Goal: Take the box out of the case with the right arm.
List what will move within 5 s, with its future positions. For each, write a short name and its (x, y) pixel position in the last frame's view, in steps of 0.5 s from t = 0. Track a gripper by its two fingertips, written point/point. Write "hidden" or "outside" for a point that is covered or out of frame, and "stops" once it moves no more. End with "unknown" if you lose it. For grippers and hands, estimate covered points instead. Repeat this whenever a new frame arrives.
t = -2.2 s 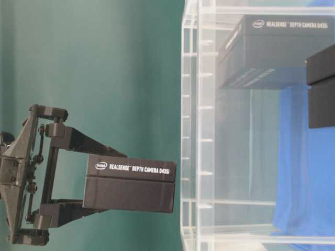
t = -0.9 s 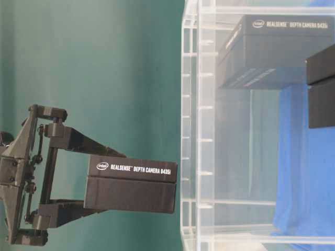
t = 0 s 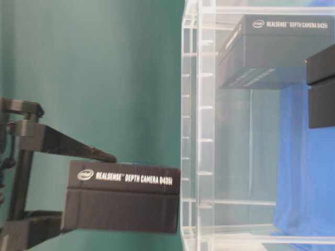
black RealSense camera box: (122, 197) (107, 213) (96, 226) (99, 226) (105, 227) (159, 232) (302, 238) (328, 241) (330, 240) (331, 233) (331, 232)
robot's right gripper: (101, 214)/(108, 160) (71, 247)/(87, 168) outside/(75, 161) outside/(76, 161) outside/(76, 161) outside/(116, 167) outside/(280, 194) outside outside outside outside/(244, 169)

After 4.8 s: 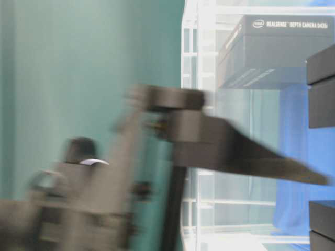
robot's right gripper: outside/(323, 176) outside/(220, 165) (185, 218)/(184, 98) (164, 66)/outside outside outside outside outside outside outside (155, 52)/outside

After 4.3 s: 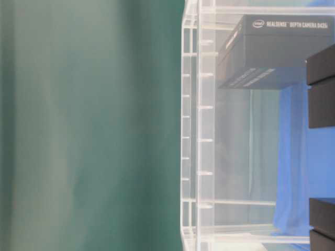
black RealSense camera box: (275, 52) (275, 52) (275, 52) (275, 52) (275, 52) (275, 52) (275, 52) (275, 52) (275, 52) (276, 53) (265, 57)
robot's right gripper: outside (156, 7)/outside (163, 92)/(168, 31) (166, 89)/(170, 29) (171, 87)/(174, 26) (172, 88)/(175, 27) (172, 88)/(175, 28) (187, 87)/(189, 28) (228, 86)/(228, 28) (243, 94)/(245, 36) (241, 96)/(243, 53)

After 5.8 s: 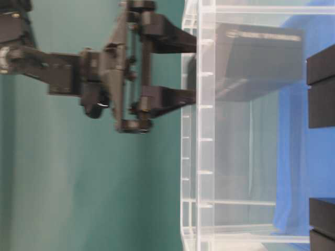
black RealSense camera box: (247, 63) (207, 56) (166, 49) (126, 42) (126, 42) (126, 42) (125, 41) (117, 23) (98, 6) (95, 0) (182, 0)
robot's right gripper: (211, 95)/(211, 52) (135, 79)/(135, 36) (98, 75)/(97, 31) (98, 74)/(97, 30) (97, 74)/(97, 30) (97, 74)/(97, 30) (96, 74)/(96, 30) (85, 62)/(84, 8) outside outside outside

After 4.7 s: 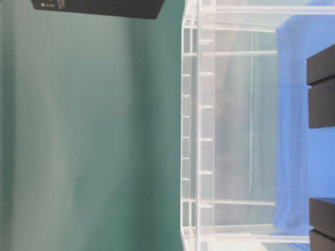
black RealSense camera box: (98, 0) (235, 0) hidden hidden hidden hidden hidden hidden hidden hidden hidden

